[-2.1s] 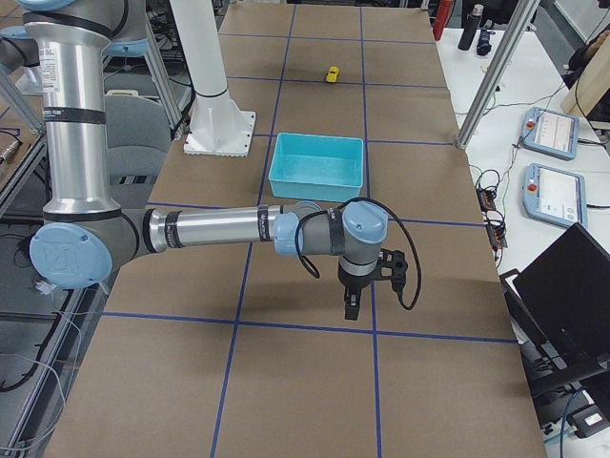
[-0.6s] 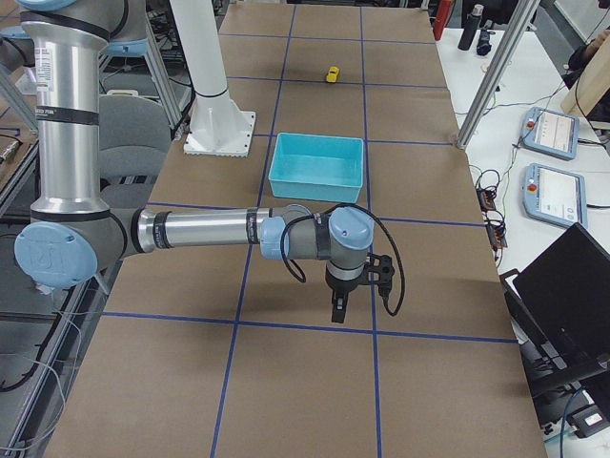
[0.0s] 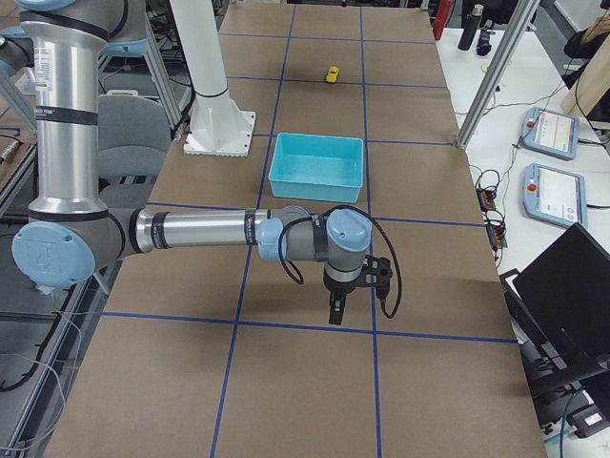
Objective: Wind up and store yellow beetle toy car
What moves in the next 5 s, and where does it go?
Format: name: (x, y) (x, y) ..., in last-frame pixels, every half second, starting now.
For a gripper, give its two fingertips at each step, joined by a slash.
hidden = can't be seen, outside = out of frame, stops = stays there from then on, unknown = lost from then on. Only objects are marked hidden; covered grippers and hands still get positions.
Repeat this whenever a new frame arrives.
robot's left gripper: (350, 9)/(344, 16) (353, 34)/(341, 40) (345, 64)/(329, 68) (336, 72)/(317, 75) (339, 66)/(321, 66) (336, 69)/(318, 66) (337, 73)/(319, 71) (338, 78)/(320, 75) stops

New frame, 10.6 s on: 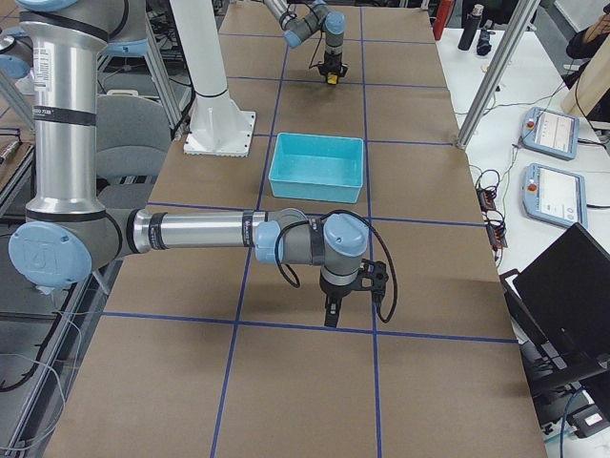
yellow beetle toy car: (333, 77) (332, 75) (331, 73) (330, 71) (330, 69) (329, 68) (329, 66) (328, 65) (328, 64) (326, 69) (317, 92)
robot's left gripper: (336, 84)/(327, 83) (336, 82)/(326, 81) (335, 80)/(326, 79) (334, 78)/(325, 77) (334, 77)/(324, 75) (333, 75)/(324, 74) (333, 74)/(324, 72) (332, 72)/(323, 71) (333, 71)/(324, 69) stops

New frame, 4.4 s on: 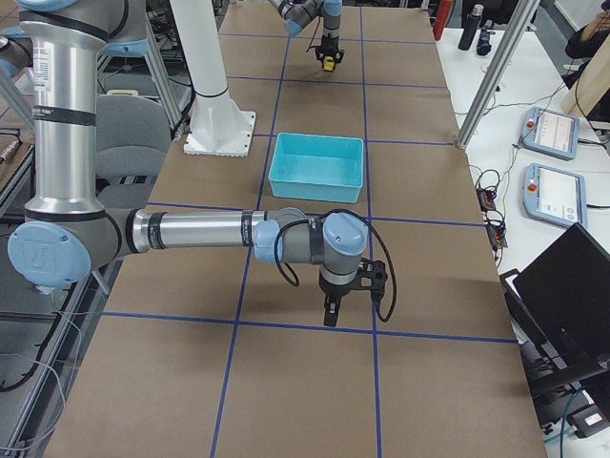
yellow beetle toy car: (329, 63) (319, 86) (310, 109) (300, 132) hidden hidden hidden hidden hidden hidden hidden
robot's left gripper: (333, 71)/(323, 69) (337, 70)/(320, 67) (337, 69)/(321, 66) (340, 66)/(323, 64) (347, 57)/(330, 57) (361, 29)/(348, 36) (361, 11)/(354, 20) outside/(352, 6) stops
robot's right gripper: (333, 288)/(329, 321) (333, 288)/(329, 321) (333, 288)/(329, 320) (332, 287)/(327, 319) (333, 285)/(329, 317) (343, 245)/(345, 276) (340, 191)/(345, 218) (332, 127)/(340, 150) (311, 97)/(324, 115) (300, 94)/(322, 103) (295, 99)/(318, 102)

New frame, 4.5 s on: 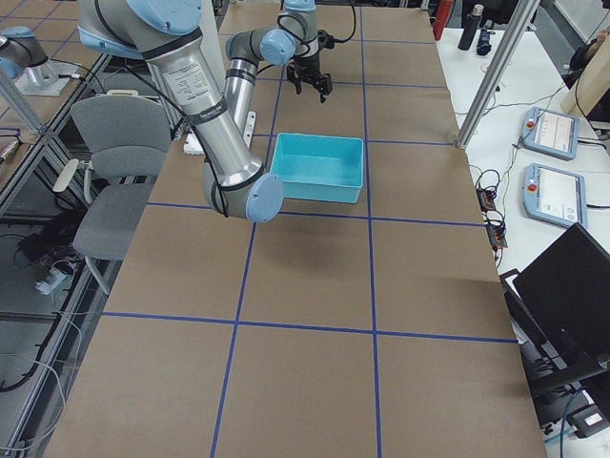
robot's right gripper: (300, 94)/(322, 103) (294, 99)/(318, 102) (283, 110)/(305, 111) (278, 124)/(300, 125) (281, 129)/(302, 130) (284, 133)/(305, 133) (287, 136)/(307, 136) (284, 138)/(305, 139) (283, 139)/(304, 140) (282, 141)/(302, 142) (285, 142)/(298, 143)

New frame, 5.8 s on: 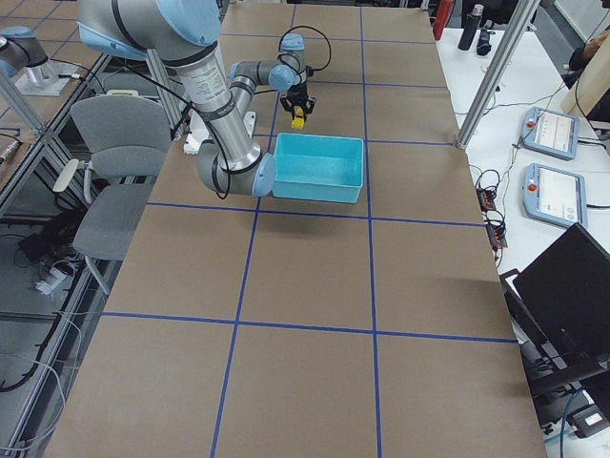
yellow beetle toy car: (298, 118) (309, 128) (320, 137) (319, 153) (316, 164) (315, 169) stops
robot's right gripper: (295, 118)/(306, 119) (312, 105)/(324, 106) (320, 132)/(332, 132) (313, 157)/(325, 157) (310, 169)/(322, 168) (304, 170)/(321, 169) (303, 162)/(326, 162) (326, 134)/(351, 138) (357, 136)/(379, 148) (377, 204)/(387, 231) (365, 269)/(370, 300)

